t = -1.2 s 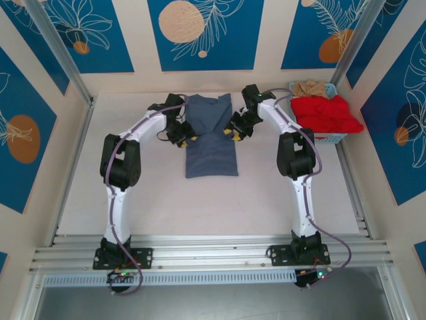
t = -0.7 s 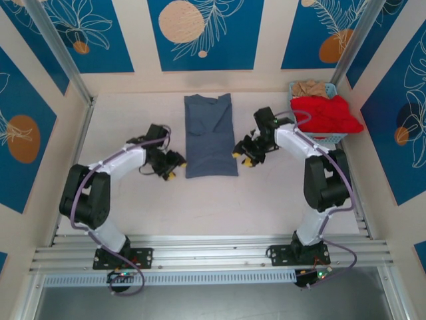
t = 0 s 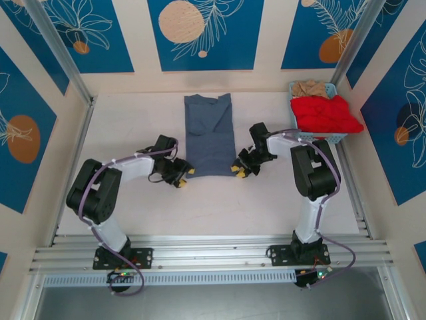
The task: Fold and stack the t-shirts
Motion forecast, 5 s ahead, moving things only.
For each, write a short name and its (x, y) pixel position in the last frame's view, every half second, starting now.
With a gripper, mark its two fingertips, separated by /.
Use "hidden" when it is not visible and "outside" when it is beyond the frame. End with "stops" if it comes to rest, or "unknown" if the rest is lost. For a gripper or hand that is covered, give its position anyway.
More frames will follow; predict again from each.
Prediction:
blue t-shirt: (210, 137) (210, 137) (209, 145) (211, 162) (214, 176) (214, 173) (215, 163) (212, 161) (207, 160) (203, 160) (201, 160)
robot's left gripper: (186, 182)/(193, 174) (189, 177)/(192, 174) (187, 180)/(187, 180) (186, 213)/(186, 213) (190, 190)/(190, 190) (191, 167)/(191, 167) (196, 140)/(196, 139) (189, 139)/(189, 139) (184, 140)/(184, 140) (165, 148)/(171, 143) (188, 147)/(192, 143)
robot's right gripper: (233, 171)/(236, 174) (233, 174)/(233, 174) (233, 177)/(233, 177) (237, 218)/(237, 218) (242, 200)/(242, 200) (243, 167)/(243, 167) (235, 136)/(237, 139) (237, 127)/(244, 133) (236, 132)/(241, 137) (229, 144)/(235, 148) (233, 144)/(238, 148)

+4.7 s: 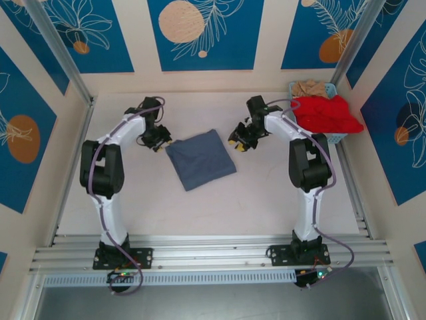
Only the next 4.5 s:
blue t-shirt: (201, 160) (201, 160) (190, 155) (130, 129) (126, 120) stops
robot's left gripper: (163, 148)/(168, 144) (205, 158)/(208, 154) (194, 164)/(196, 160) (134, 137)/(136, 134) (129, 125)/(134, 121) (108, 114)/(124, 95) (99, 173)/(123, 160) (118, 163)/(142, 161) (122, 156)/(145, 155) (122, 154)/(145, 153)
robot's right gripper: (230, 144)/(235, 148) (235, 143)/(240, 147) (240, 149)/(245, 154) (243, 152)/(247, 157) (240, 152)/(246, 157) (246, 128)/(260, 141) (275, 144)/(298, 154) (275, 156)/(298, 158) (273, 150)/(295, 151) (270, 149)/(291, 149)

